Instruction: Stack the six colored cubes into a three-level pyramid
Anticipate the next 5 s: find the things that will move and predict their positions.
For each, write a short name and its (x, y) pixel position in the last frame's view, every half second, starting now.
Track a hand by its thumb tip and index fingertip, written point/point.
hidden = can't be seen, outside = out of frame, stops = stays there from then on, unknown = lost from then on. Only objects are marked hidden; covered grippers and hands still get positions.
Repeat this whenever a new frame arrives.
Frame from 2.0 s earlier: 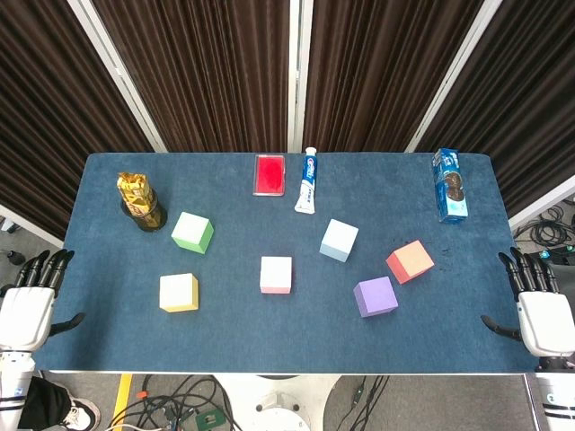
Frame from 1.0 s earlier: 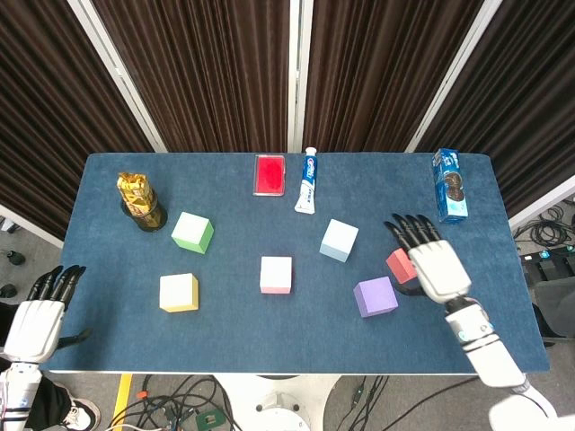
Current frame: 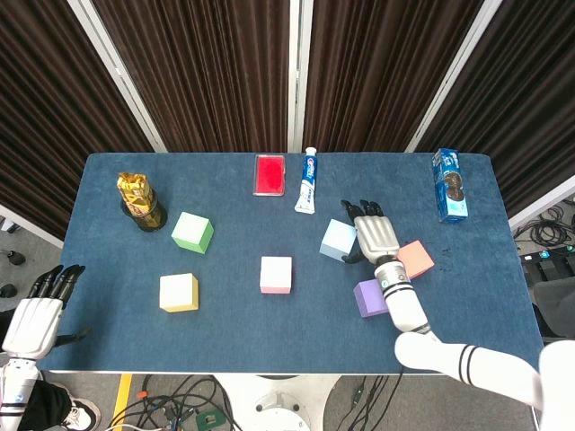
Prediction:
light blue cube: (339, 241) (338, 237) (331, 244) (315, 272) (311, 270) (307, 273) stops
left robot hand: (90, 330)/(84, 266) (85, 333)/(80, 268) (87, 332)/(82, 267) (91, 329)/(84, 264) (88, 330)/(81, 266) (88, 332)/(81, 268) (85, 334)/(79, 269) (85, 335)/(79, 269) (85, 335)/(79, 269) (85, 336)/(79, 270) (110, 334)/(106, 269)
right robot hand: (343, 258)/(342, 201) (334, 252)/(339, 196) (330, 258)/(326, 202) (318, 286)/(293, 234) (312, 286)/(290, 232) (308, 287)/(288, 234) (306, 289)/(286, 236) (305, 290)/(286, 237) (304, 290)/(285, 238) (305, 289)/(286, 239) (329, 279)/(313, 220)

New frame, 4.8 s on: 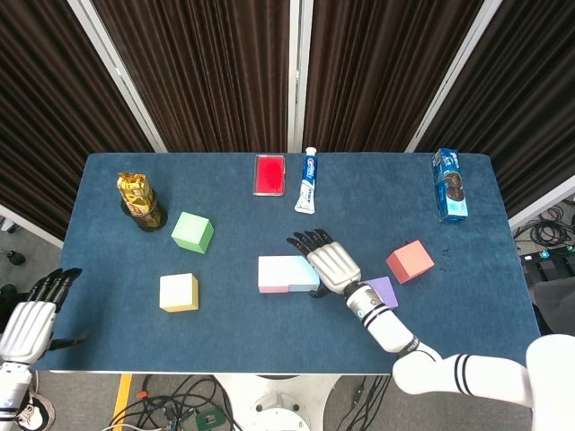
yellow cube: (179, 293) (179, 293) (179, 293) (188, 292) (213, 286) (239, 278) (243, 275) stops
left robot hand: (88, 335)/(82, 269) (143, 333)/(143, 269) (171, 325)/(174, 265) (187, 315)/(189, 257) (212, 305)/(218, 249) (238, 295)/(248, 241) (244, 289)/(253, 237) (246, 288)/(255, 237) (248, 289)/(257, 239) (249, 290)/(259, 242) (236, 293)/(250, 241)
right robot hand: (310, 293)/(287, 239) (357, 257)/(353, 193) (388, 245)/(394, 176) (398, 247)/(405, 179) (405, 247)/(414, 180) (413, 247)/(424, 180) (415, 247)/(425, 181) (415, 248)/(425, 181) (414, 249)/(425, 183) (415, 249)/(426, 183) (419, 245)/(432, 179)

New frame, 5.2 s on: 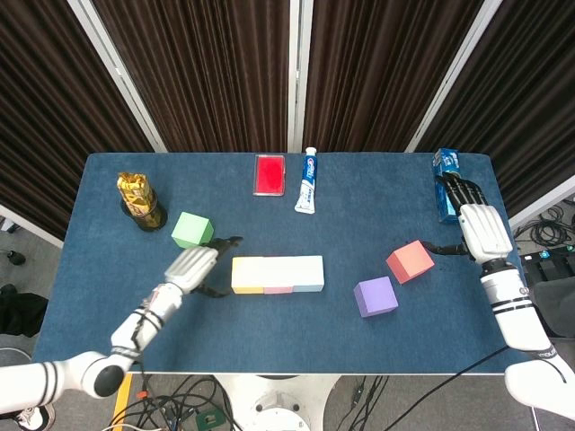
green cube: (192, 233) (192, 233) (192, 233) (193, 233) (193, 233) (193, 233) (194, 238) (228, 254) (252, 261) (259, 264) (262, 265)
left robot hand: (228, 293)/(243, 238) (175, 257)/(188, 204) (181, 252)/(204, 209) (186, 248)/(209, 206) (184, 248)/(209, 207) (187, 246)/(208, 207) (193, 252)/(201, 210) (226, 270)/(234, 224) (251, 278)/(258, 232) (259, 280)/(265, 234) (262, 280)/(269, 234)
right robot hand: (421, 242)/(436, 176) (419, 245)/(432, 179) (427, 245)/(444, 177) (425, 245)/(442, 179) (422, 245)/(438, 180) (425, 243)/(442, 176) (425, 239)/(439, 170) (441, 240)/(459, 170) (450, 243)/(470, 173) (452, 245)/(474, 175) (456, 246)/(477, 177)

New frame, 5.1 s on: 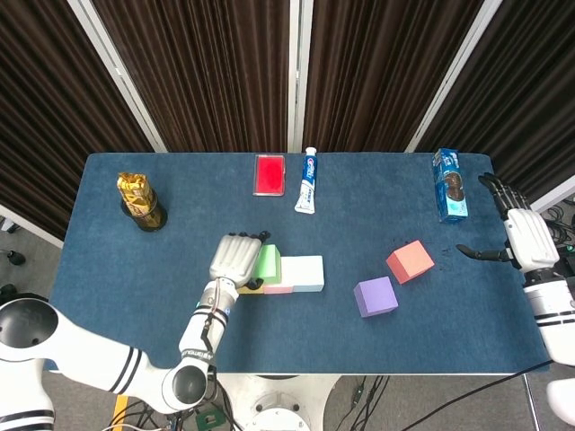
left robot hand: (262, 280)/(270, 234) (262, 284)/(271, 235) (264, 285)/(274, 235) (264, 285)/(275, 237) (268, 285)/(285, 238) (266, 283)/(283, 235) (262, 278)/(276, 231) (261, 278)/(272, 231) stops

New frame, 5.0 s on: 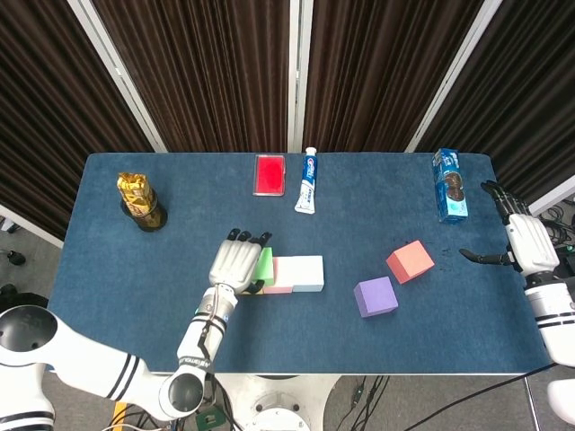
purple cube: (376, 296) (376, 296) (376, 296) (376, 296) (376, 296) (376, 296) (378, 286) (359, 261) (340, 255) (324, 257) (309, 261)
left robot hand: (263, 281)/(271, 234) (261, 286)/(272, 237) (241, 276)/(250, 223) (179, 253)/(181, 194) (115, 269)/(110, 215) (108, 271)/(99, 219) (104, 277)/(93, 223) (108, 287)/(100, 233) (109, 294)/(103, 240) (107, 297)/(102, 244) (106, 299)/(102, 246)
right robot hand: (459, 251)/(481, 184) (459, 251)/(480, 184) (451, 257)/(464, 191) (417, 288)/(407, 224) (389, 311)/(365, 254) (381, 313)/(357, 260) (380, 303)/(361, 246) (362, 279)/(343, 218) (343, 272)/(322, 211) (326, 274)/(305, 214) (311, 277)/(288, 218)

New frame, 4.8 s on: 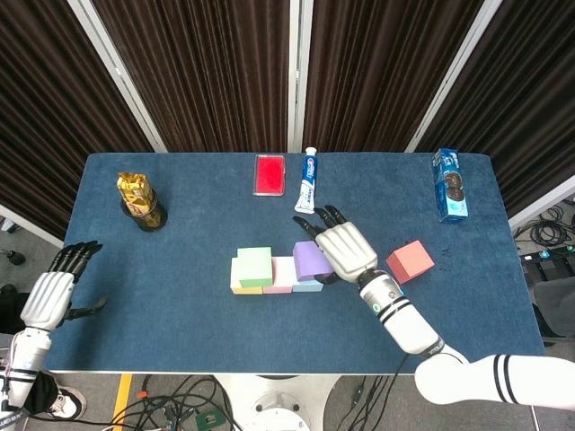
purple cube: (314, 260) (303, 263) (293, 265) (289, 265) stops
right robot hand: (315, 277)/(293, 217) (304, 278)/(282, 220) (293, 281)/(271, 222) (287, 280)/(266, 223) stops

